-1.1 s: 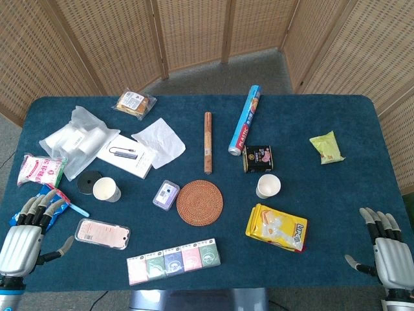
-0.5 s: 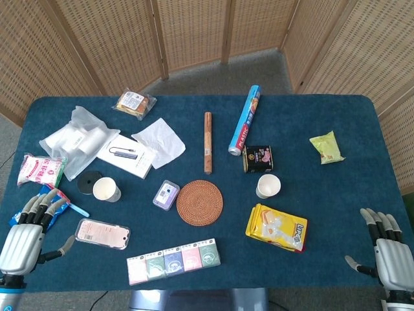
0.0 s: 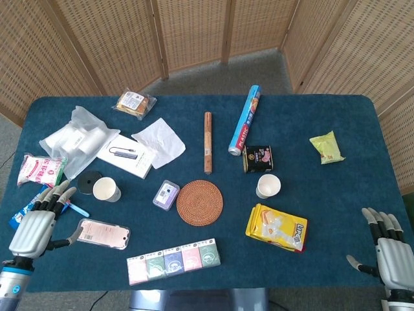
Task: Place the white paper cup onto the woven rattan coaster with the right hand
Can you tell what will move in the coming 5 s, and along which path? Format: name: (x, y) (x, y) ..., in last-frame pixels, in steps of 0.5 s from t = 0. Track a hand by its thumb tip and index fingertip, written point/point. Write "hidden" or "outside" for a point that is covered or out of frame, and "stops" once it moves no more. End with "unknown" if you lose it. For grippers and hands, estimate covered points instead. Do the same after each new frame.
white paper cup: (268, 187) (268, 187) (268, 187) (268, 187) (268, 187) (268, 187) (268, 187) (268, 187) (267, 189) (243, 191) (222, 193)
left robot hand: (82, 227)/(75, 189) (94, 222)/(88, 182) (94, 225)/(87, 184) (89, 228)/(82, 186) (86, 229)/(77, 187) (87, 229)/(79, 187) (86, 229)/(79, 188) (87, 229)/(80, 188) (89, 229)/(82, 187) (88, 228)/(80, 187) (84, 228)/(77, 187)
right robot hand: (347, 256)/(363, 209) (327, 242)/(338, 195) (290, 226)/(291, 178) (269, 214)/(263, 168) (264, 205)/(256, 163) (266, 202)/(259, 167) (267, 199)/(261, 172) (267, 197)/(263, 175) (266, 199)/(262, 177) (243, 201)/(238, 178) (223, 204)/(216, 180)

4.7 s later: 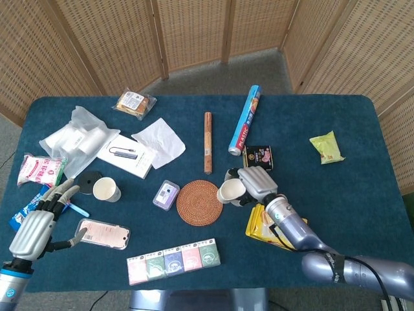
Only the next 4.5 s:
white paper cup: (231, 191) (217, 194) (206, 198) stops
left robot hand: (86, 228)/(79, 187) (83, 228)/(75, 188) (79, 228)/(71, 188) (76, 228)/(68, 188) (76, 228)/(67, 187) (78, 229)/(70, 188) (75, 230)/(65, 190) (69, 233)/(58, 192) (66, 236)/(55, 194) (68, 237)/(58, 196)
right robot hand: (231, 201)/(226, 178) (218, 205)/(210, 182) (207, 208)/(198, 185) (208, 209)/(197, 182) (211, 212)/(197, 177) (219, 211)/(203, 174) (251, 200)/(246, 159) (294, 201)/(300, 159) (335, 219)/(351, 179) (345, 229)/(364, 189)

